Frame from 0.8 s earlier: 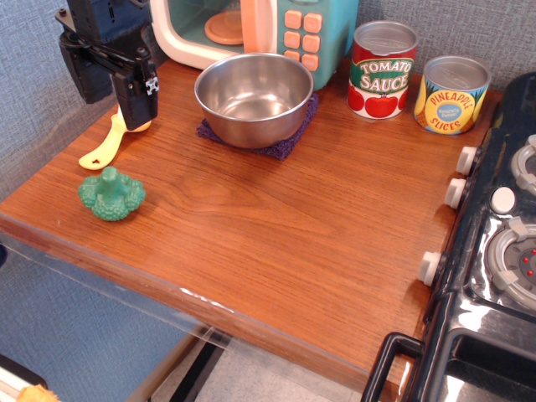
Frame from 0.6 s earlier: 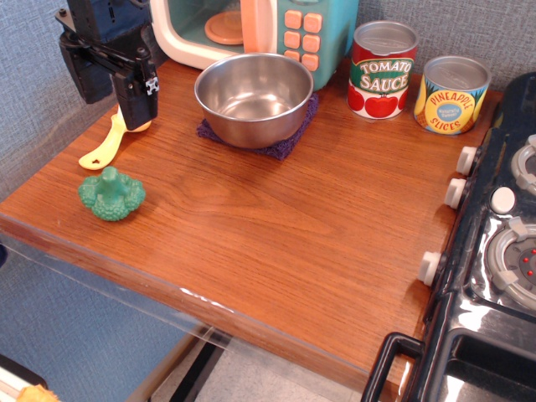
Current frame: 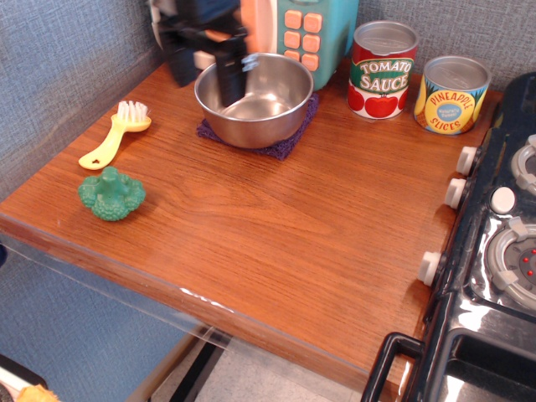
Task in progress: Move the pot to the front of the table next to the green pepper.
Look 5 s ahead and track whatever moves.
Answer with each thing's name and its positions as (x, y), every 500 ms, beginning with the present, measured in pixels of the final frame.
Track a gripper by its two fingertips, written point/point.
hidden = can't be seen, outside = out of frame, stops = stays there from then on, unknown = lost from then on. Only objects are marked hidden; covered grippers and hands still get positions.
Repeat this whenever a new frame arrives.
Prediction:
silver metal pot: (254, 100) (253, 100) (251, 100) (239, 99) (224, 126) (210, 160) (202, 188) (203, 207) (204, 227) stops
black robot gripper: (185, 82)/(233, 102) (258, 82)/(302, 102) (268, 114)/(299, 134) (271, 120)/(287, 132) (257, 152)/(270, 163) (240, 195)/(254, 208) (230, 227)/(245, 243) (228, 243)/(246, 262) (226, 260)/(246, 281) (185, 197)/(228, 227) (122, 137)/(179, 158)

